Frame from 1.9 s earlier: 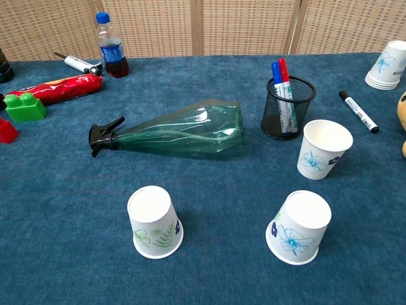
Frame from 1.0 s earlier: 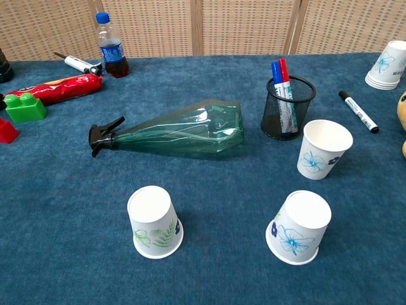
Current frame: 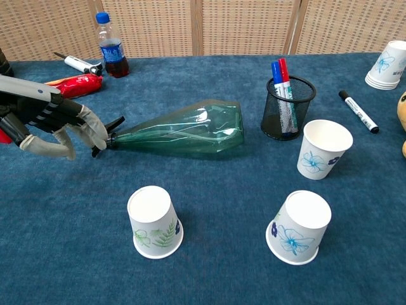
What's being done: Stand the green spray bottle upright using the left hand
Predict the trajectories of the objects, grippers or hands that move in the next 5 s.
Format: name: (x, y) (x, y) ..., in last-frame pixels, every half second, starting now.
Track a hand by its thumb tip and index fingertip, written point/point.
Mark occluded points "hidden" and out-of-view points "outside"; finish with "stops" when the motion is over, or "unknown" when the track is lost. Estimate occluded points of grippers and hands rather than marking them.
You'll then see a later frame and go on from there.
green spray bottle: (180, 131) (180, 131) (180, 131) (178, 131) (165, 129) (144, 115) (145, 120) (145, 119) (145, 119) (129, 110) (118, 103)
left robot hand: (68, 151)/(105, 141) (101, 144)/(136, 135) (180, 126)/(211, 116) (229, 130)/(250, 123) (226, 103)/(239, 97) (177, 61)/(186, 55) (171, 32)/(182, 27) (197, 78)/(221, 67) (200, 126)/(214, 116) (182, 91)/(190, 82) (149, 69)/(159, 58)

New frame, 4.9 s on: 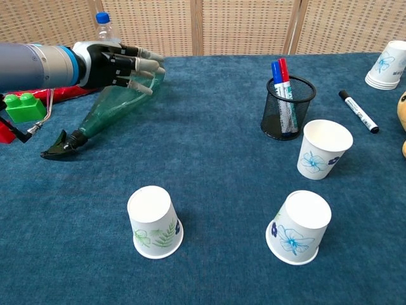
green spray bottle: (118, 104) (119, 103) (120, 103) (120, 103) (120, 103) (120, 103) (127, 101) (135, 101) stops
left robot hand: (158, 66)/(164, 60) (114, 82)/(137, 53) (68, 92)/(106, 48) (44, 109)/(92, 66) (44, 122)/(96, 85) (68, 125)/(119, 91) (92, 125)/(141, 93) (125, 121)/(170, 80) (136, 107)/(179, 56) (115, 114)/(167, 74) (102, 131)/(162, 104)

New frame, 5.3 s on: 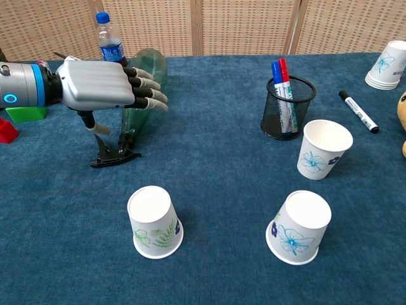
green spray bottle: (138, 102) (138, 102) (134, 100) (129, 91) (119, 67) (121, 48) (115, 50) (121, 67) (128, 76) stops
left robot hand: (108, 132)/(167, 109) (115, 133)/(155, 121) (120, 131)/(141, 124) (129, 115)/(143, 102) (128, 78)/(140, 55) (116, 21)/(114, 3) (87, 0)/(91, 0) (90, 2)/(93, 0) (116, 11)/(112, 0) (121, 16)/(117, 0) (115, 16)/(119, 0)

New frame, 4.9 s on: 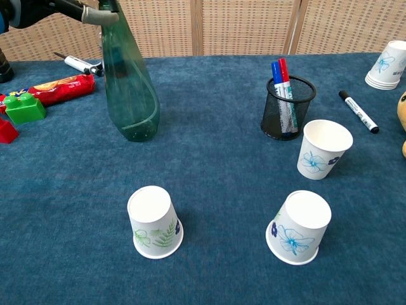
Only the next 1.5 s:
left robot hand: (118, 18)/(122, 0) (98, 11)/(104, 0) (68, 8)/(76, 0) outside

